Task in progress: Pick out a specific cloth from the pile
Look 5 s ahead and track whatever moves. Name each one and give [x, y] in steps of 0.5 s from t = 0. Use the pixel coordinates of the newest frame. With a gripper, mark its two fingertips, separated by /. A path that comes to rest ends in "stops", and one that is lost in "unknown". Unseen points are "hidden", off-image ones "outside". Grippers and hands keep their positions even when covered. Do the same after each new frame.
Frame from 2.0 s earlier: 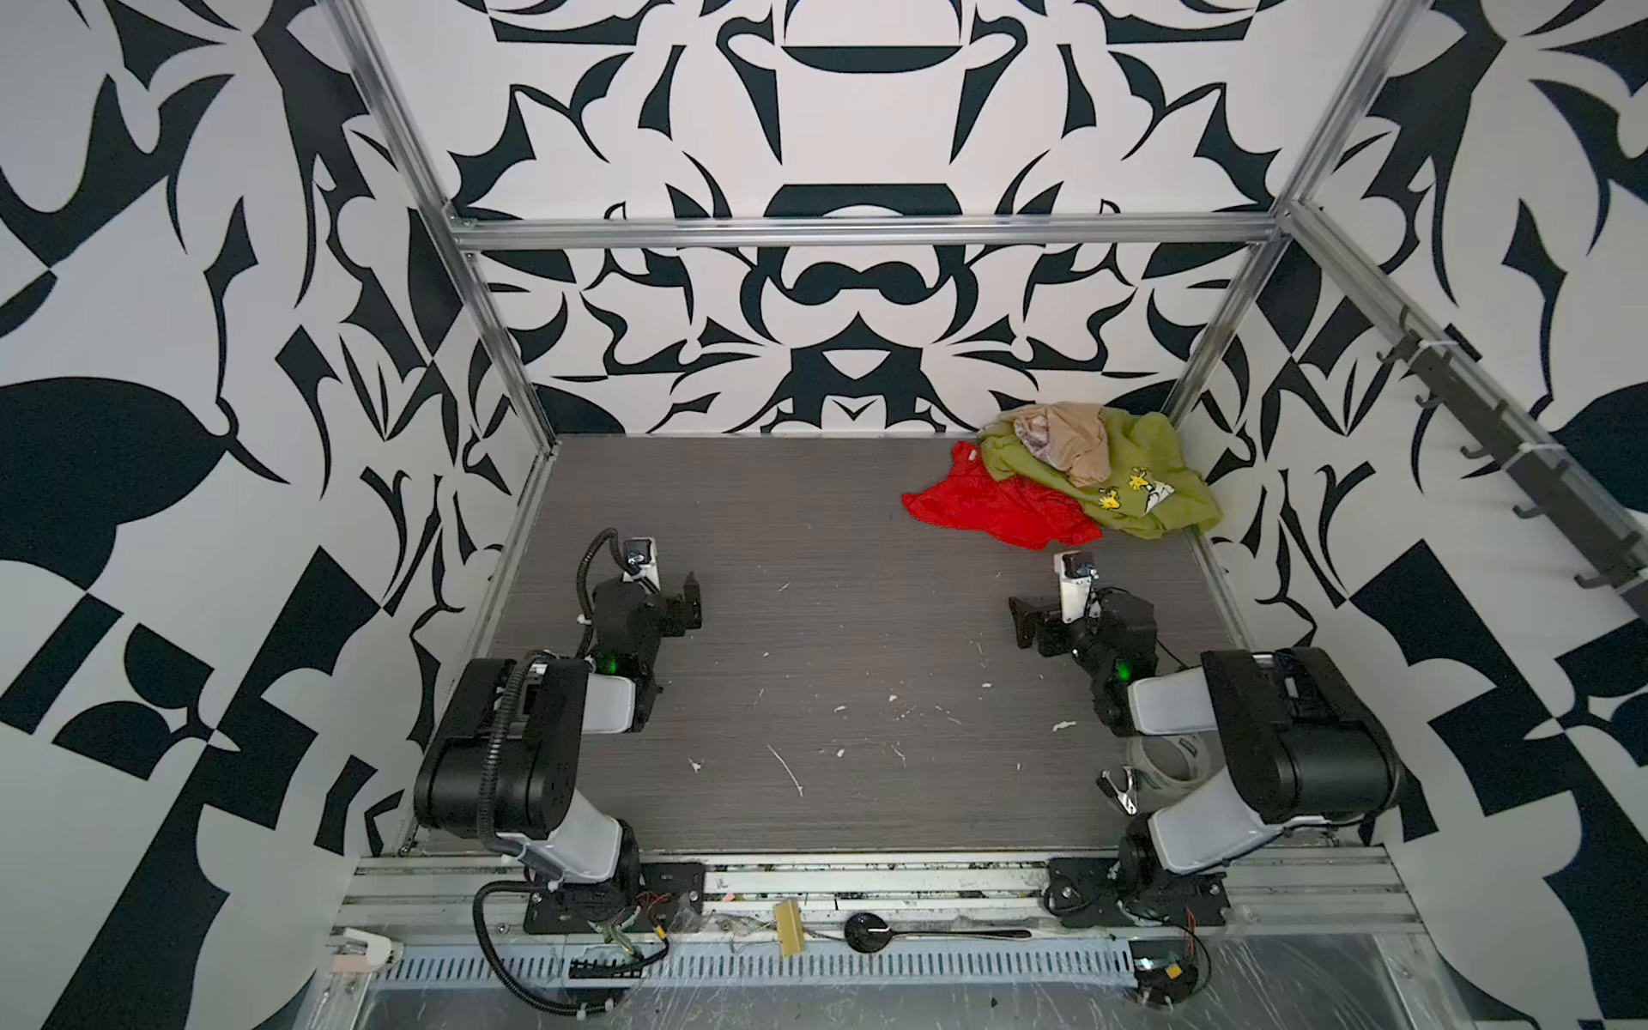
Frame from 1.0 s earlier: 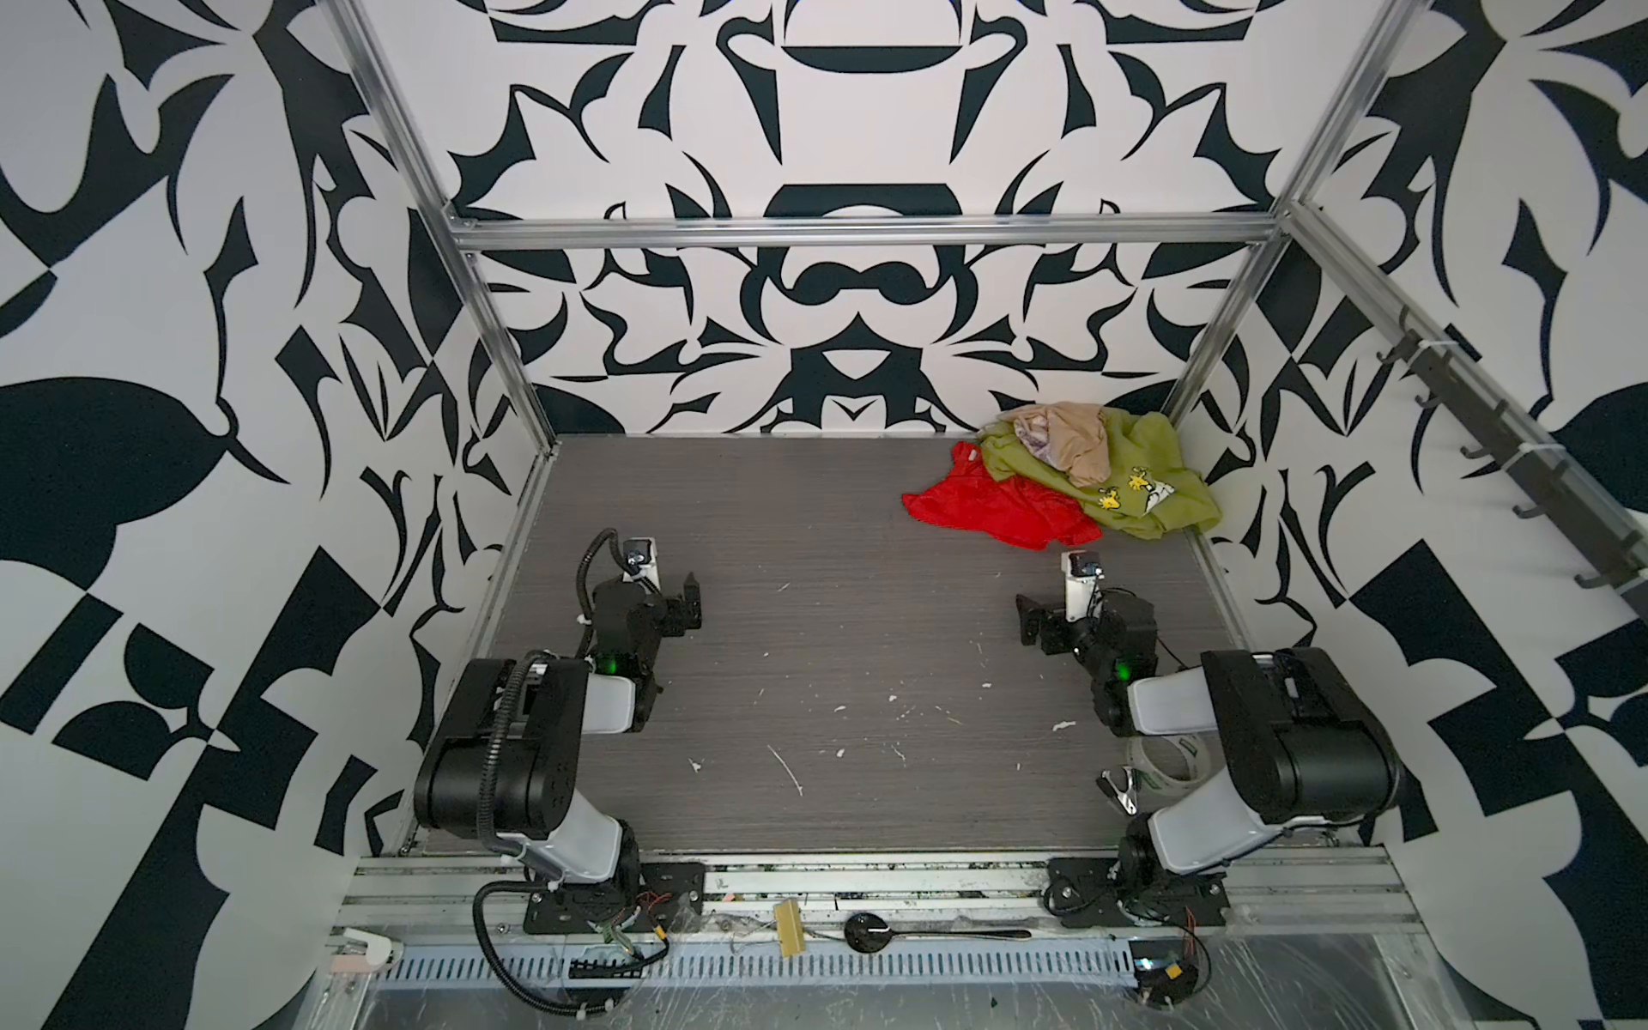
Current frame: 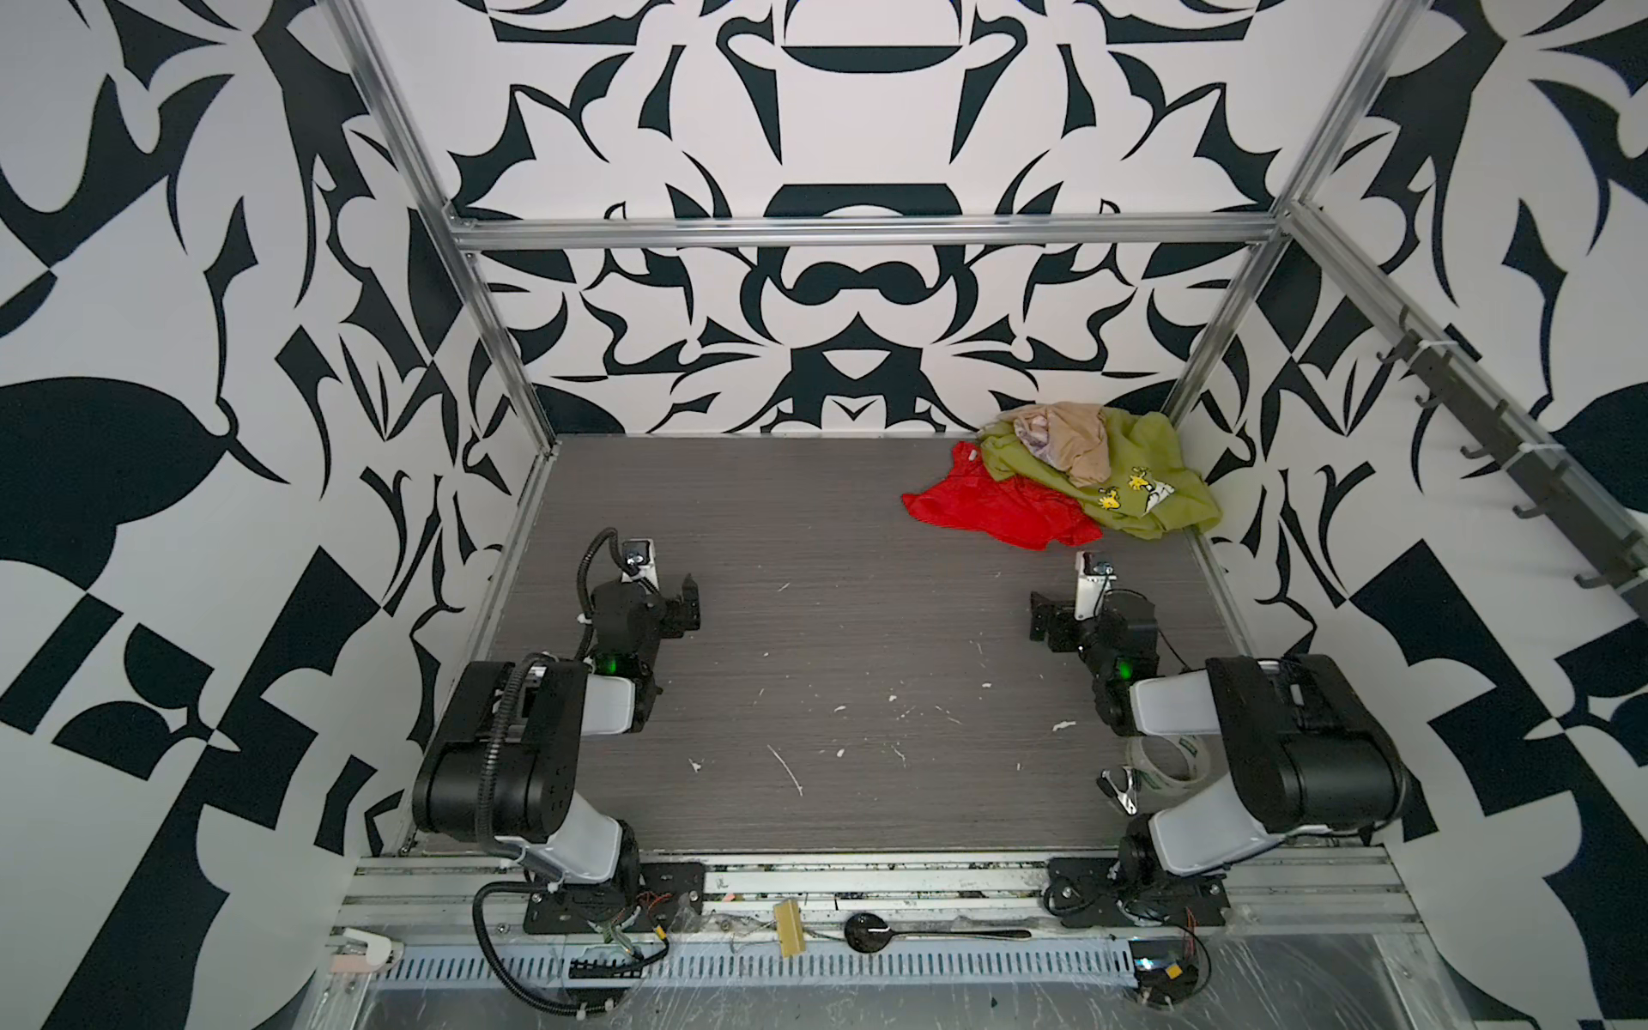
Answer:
robot's left gripper: [623, 580]/[687, 577] [612, 537]/[680, 528] [659, 528]/[715, 503] [726, 543]/[769, 511] [763, 538]/[805, 507] [804, 536]/[844, 508] [807, 537]/[847, 509] stops
robot's right gripper: [1034, 596]/[1096, 596] [1059, 548]/[1125, 558] [1037, 531]/[1097, 547] [1003, 539]/[1062, 550] [975, 509]/[1037, 515] [939, 511]/[986, 517] [942, 475]/[985, 488] [933, 475]/[972, 500] [926, 494]/[961, 517] [928, 494]/[948, 507] [937, 499]/[941, 502]

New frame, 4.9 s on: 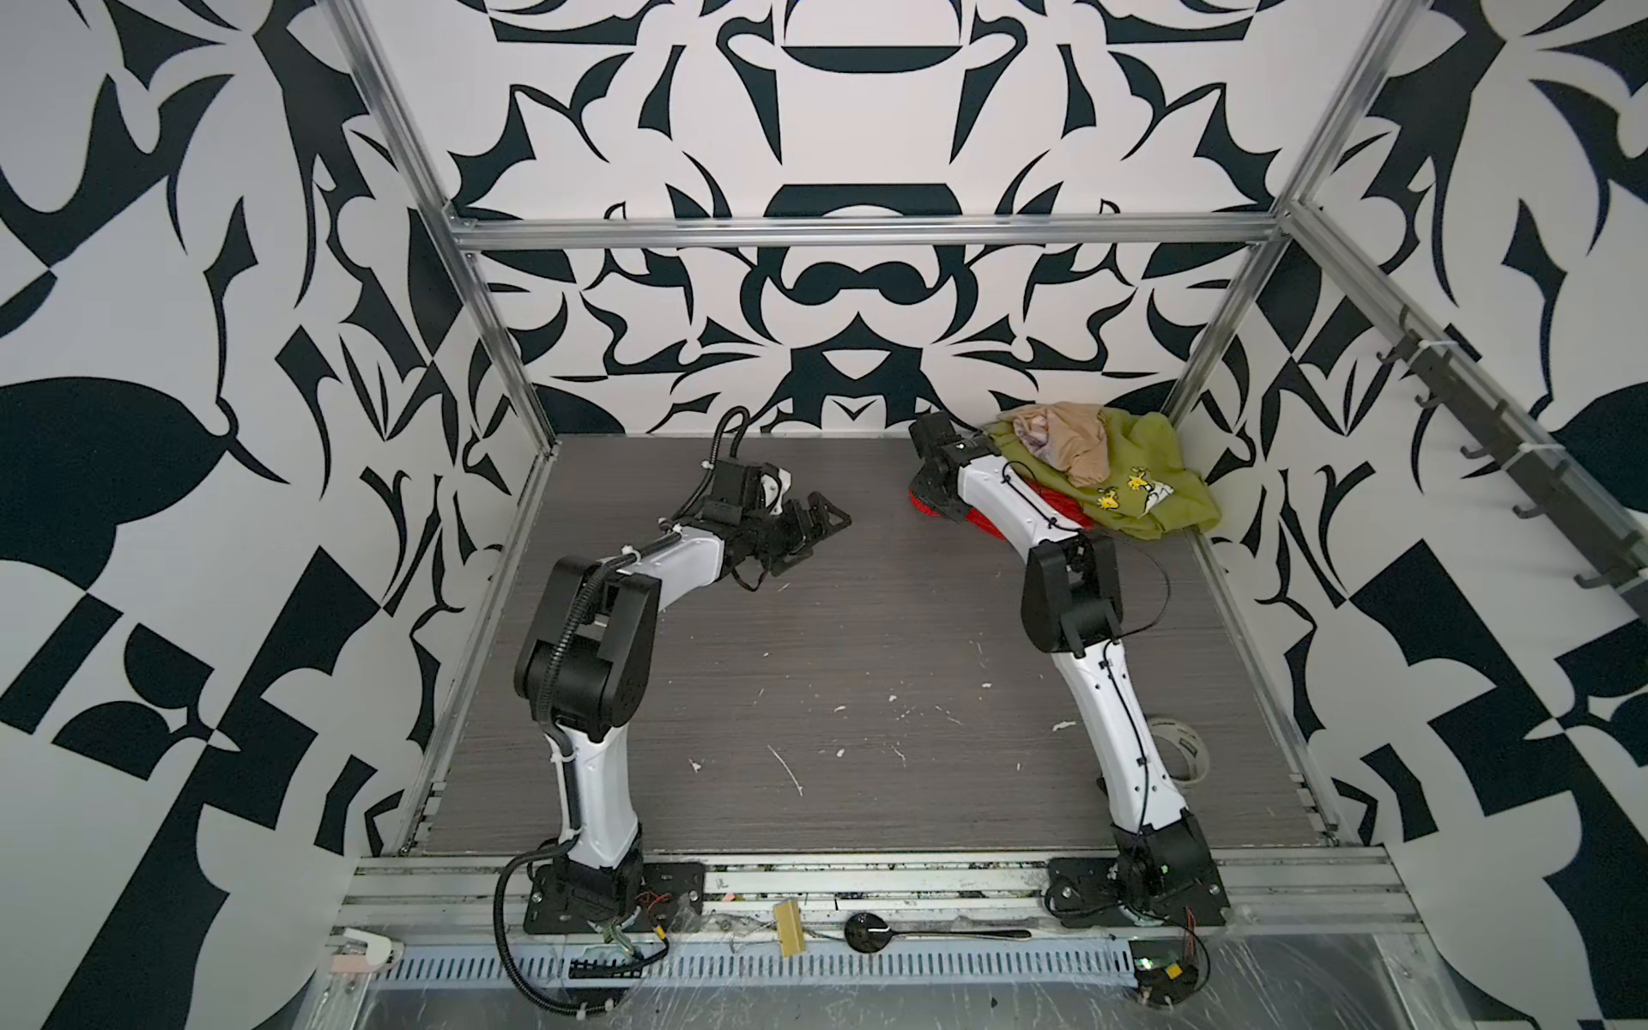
red cloth: [999, 505] [999, 505] [999, 502] [1001, 500] [1002, 497] [999, 494] [969, 505] [960, 509] stops
robot's left gripper: [811, 549]/[848, 520] [810, 557]/[847, 527] [808, 556]/[845, 527] [808, 550]/[845, 522] [808, 549]/[845, 522] [808, 546]/[845, 519] [808, 544]/[845, 518] [842, 517]/[874, 489] [908, 475]/[924, 455] [921, 464]/[932, 446] [927, 459]/[933, 448]
robot's right gripper: [936, 499]/[942, 503] [938, 497]/[940, 499] [944, 471]/[947, 473] [950, 454]/[953, 456] [960, 432]/[963, 434] [977, 405]/[980, 408] [994, 381]/[998, 383] [965, 408]/[969, 411] [951, 433]/[954, 435] stops

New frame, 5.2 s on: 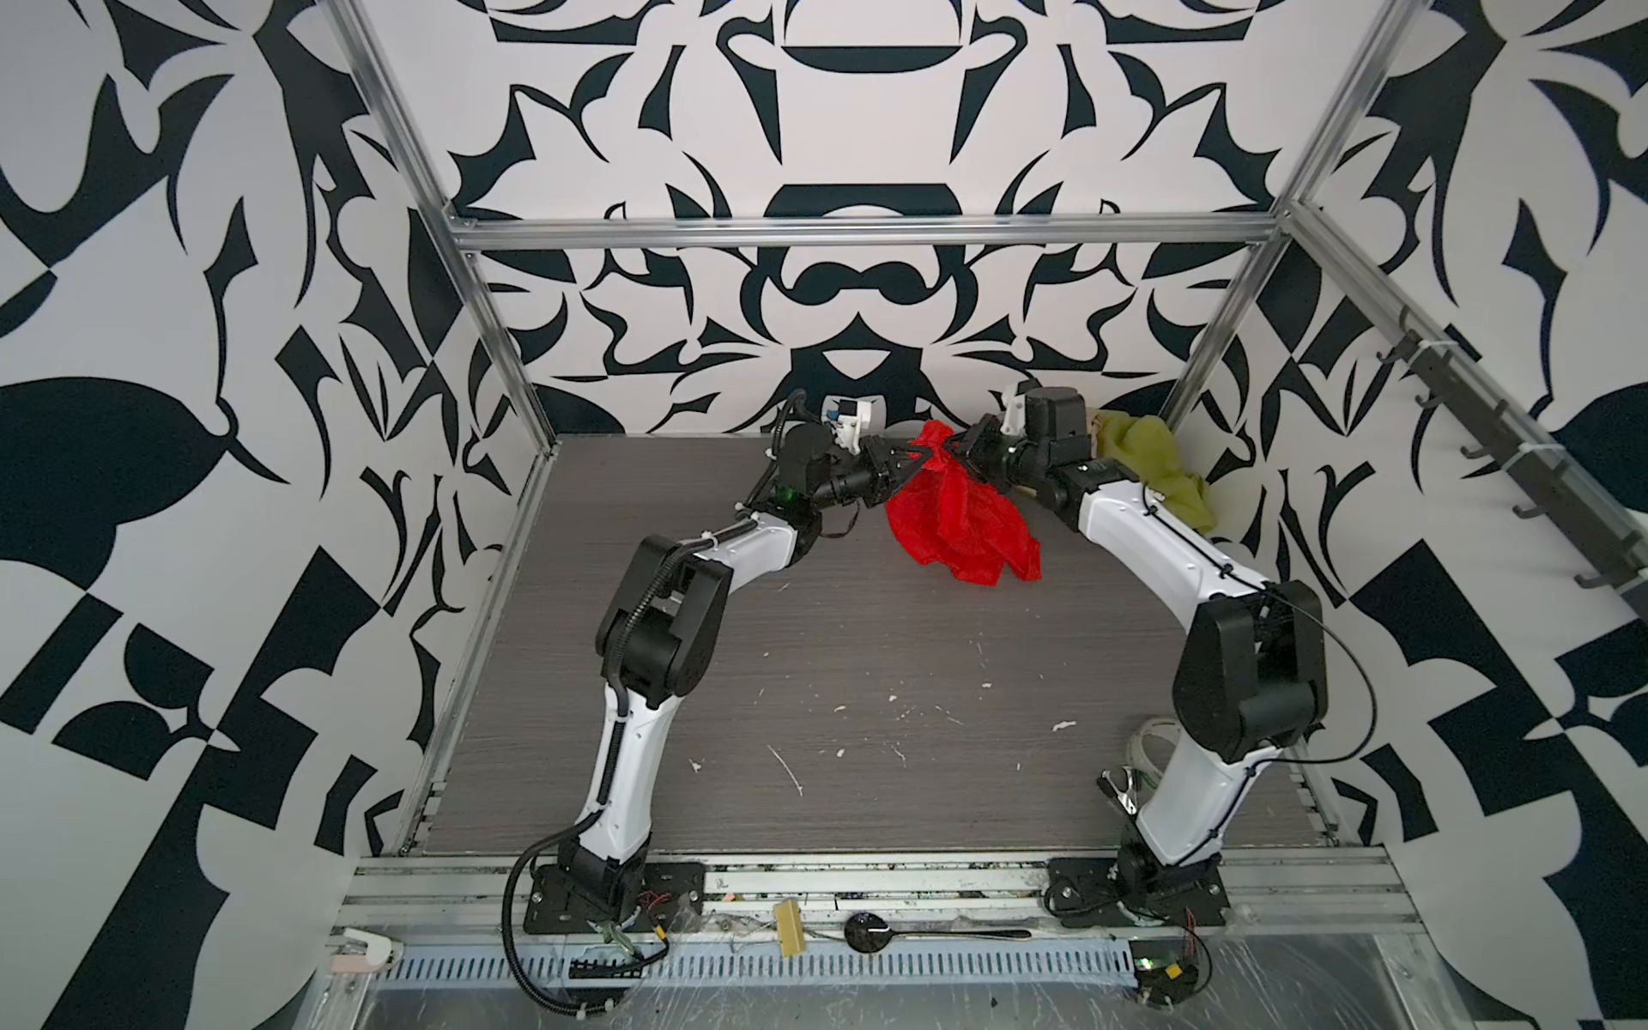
red cloth: [960, 518] [960, 520] [960, 523] [959, 518] [959, 510] [939, 508] [903, 509] [880, 534] [866, 595] [856, 641] [852, 654]
robot's left gripper: [930, 456]/[932, 450] [930, 453]/[932, 451] [928, 462]/[929, 461] [935, 445]/[936, 444] [946, 405]/[947, 404] [942, 381]/[943, 380] [941, 345]/[942, 344] [918, 321]/[919, 320] [896, 351]/[897, 350] [888, 433]/[890, 432] [852, 483]/[854, 483]
robot's right gripper: [944, 441]/[947, 445] [938, 436]/[959, 459] [977, 423]/[1008, 448] [1011, 424]/[1066, 433] [1023, 433]/[1086, 437] [1021, 437]/[1085, 437] [998, 464]/[1056, 452] [991, 474]/[1044, 458] [994, 471]/[1046, 455] [988, 477]/[1039, 460] [976, 490]/[1025, 475]

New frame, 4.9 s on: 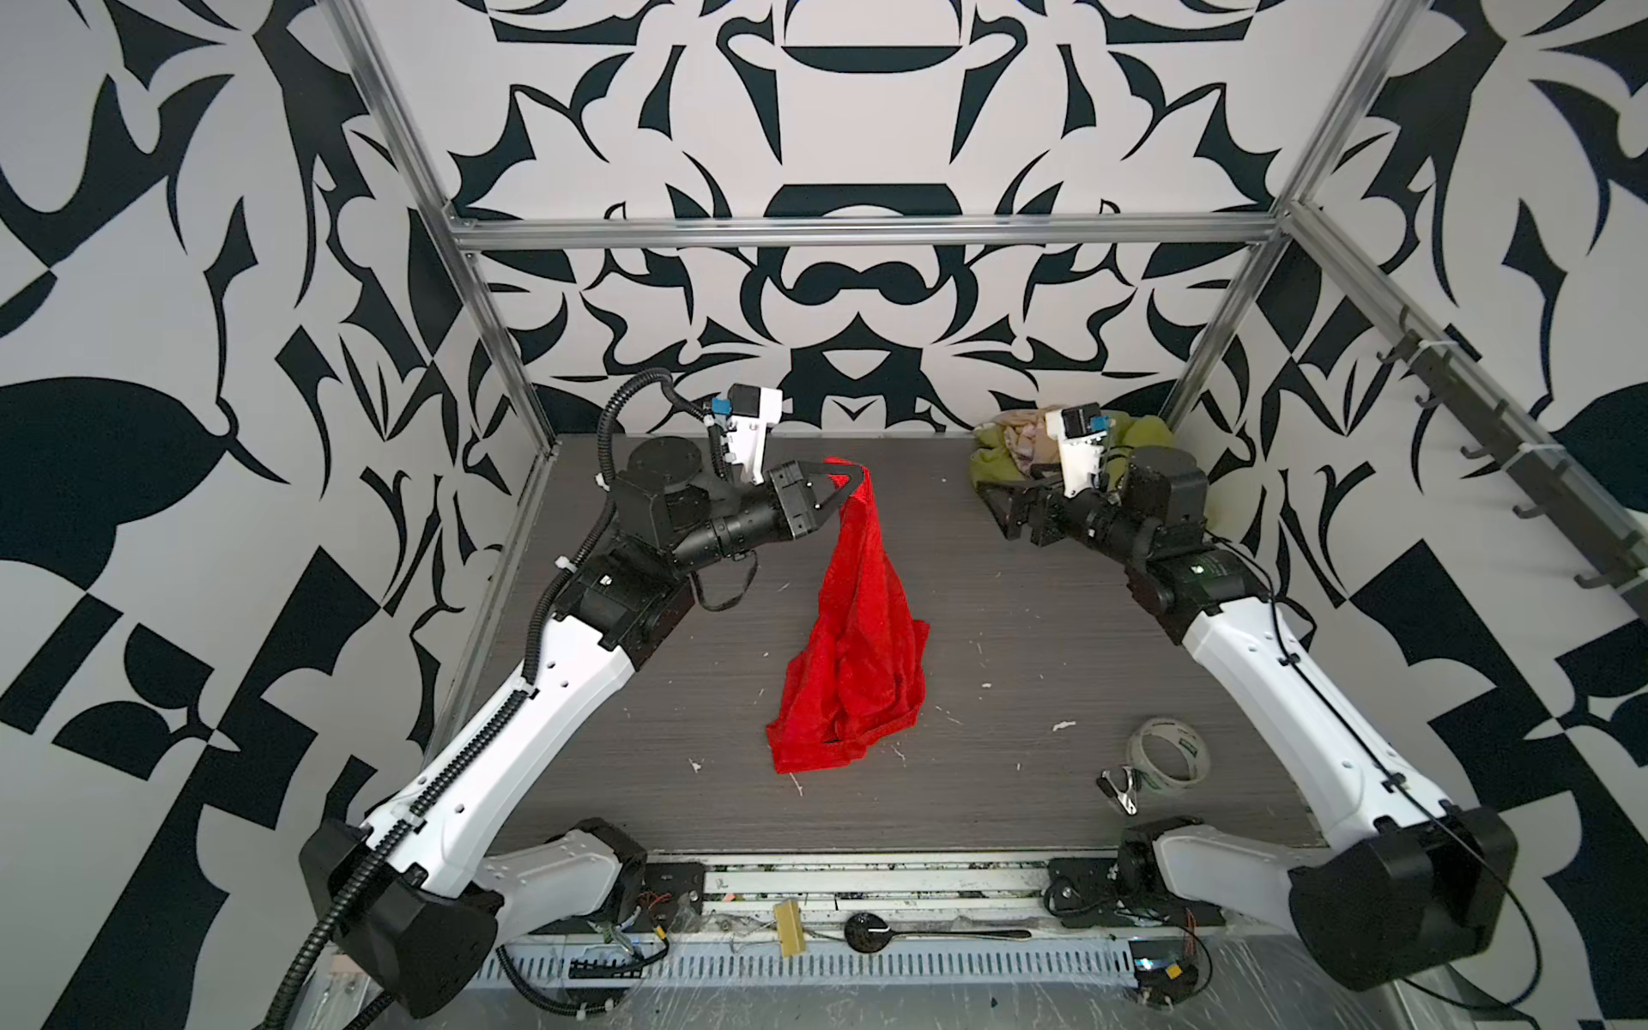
robot's left gripper: [859, 473]/[861, 473] [844, 538]/[846, 537] [822, 589]/[824, 588] [786, 645]/[789, 645] [751, 673]/[754, 672] [727, 694]/[733, 692] [726, 695]/[732, 692] [720, 707]/[731, 701] [708, 706]/[732, 691] [704, 671]/[737, 656] [730, 600]/[765, 585]
robot's right gripper: [979, 485]/[1029, 470] [966, 510]/[1014, 494] [943, 524]/[990, 507] [890, 558]/[935, 543] [867, 609]/[914, 589] [872, 613]/[920, 593] [859, 615]/[904, 593] [856, 605]/[897, 586] [865, 602]/[906, 587] [866, 583]/[908, 567] [874, 583]/[925, 563]

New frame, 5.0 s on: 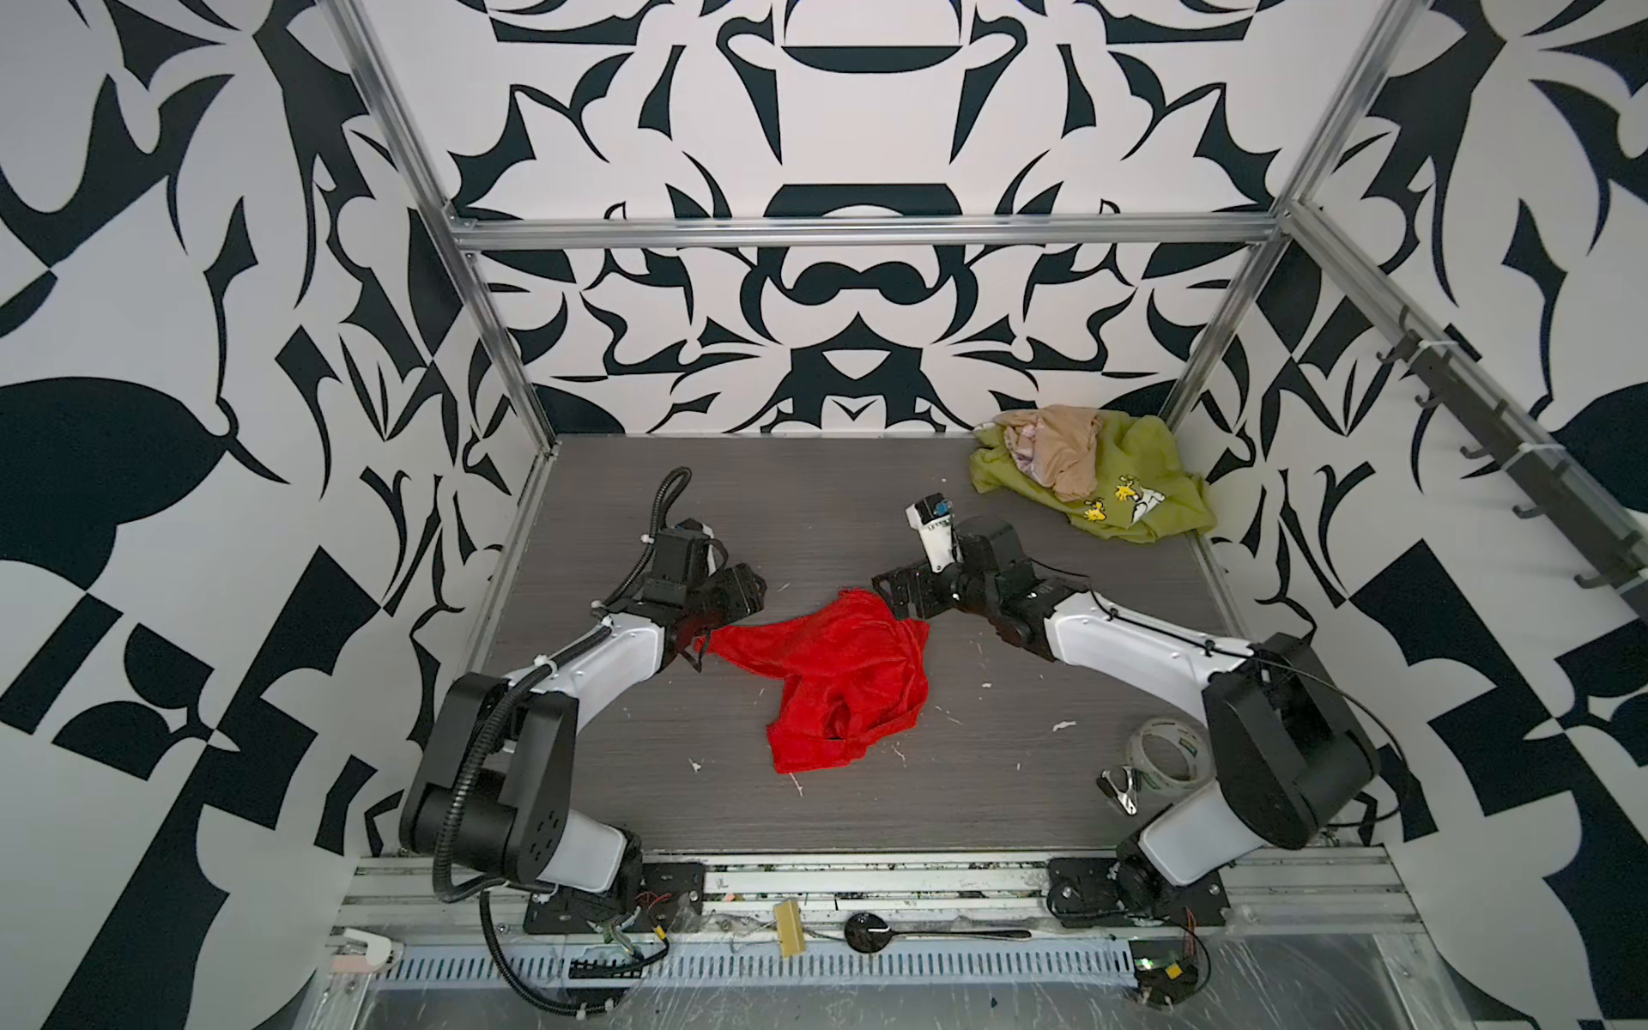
robot's left gripper: [730, 600]/[765, 585] [739, 635]/[774, 618] [738, 663]/[773, 645] [733, 704]/[768, 684] [742, 725]/[775, 704] [726, 695]/[766, 676] [721, 715]/[765, 695] [753, 754]/[796, 737] [698, 667]/[761, 654] [620, 603]/[686, 599] [630, 580]/[693, 581]
robot's right gripper: [874, 583]/[924, 563] [879, 582]/[930, 562] [881, 584]/[932, 563] [888, 590]/[940, 568] [894, 600]/[946, 578] [899, 602]/[952, 581] [904, 608]/[957, 586] [905, 607]/[959, 585] [985, 594]/[1051, 575] [1030, 613]/[1096, 604] [1025, 605]/[1090, 598]

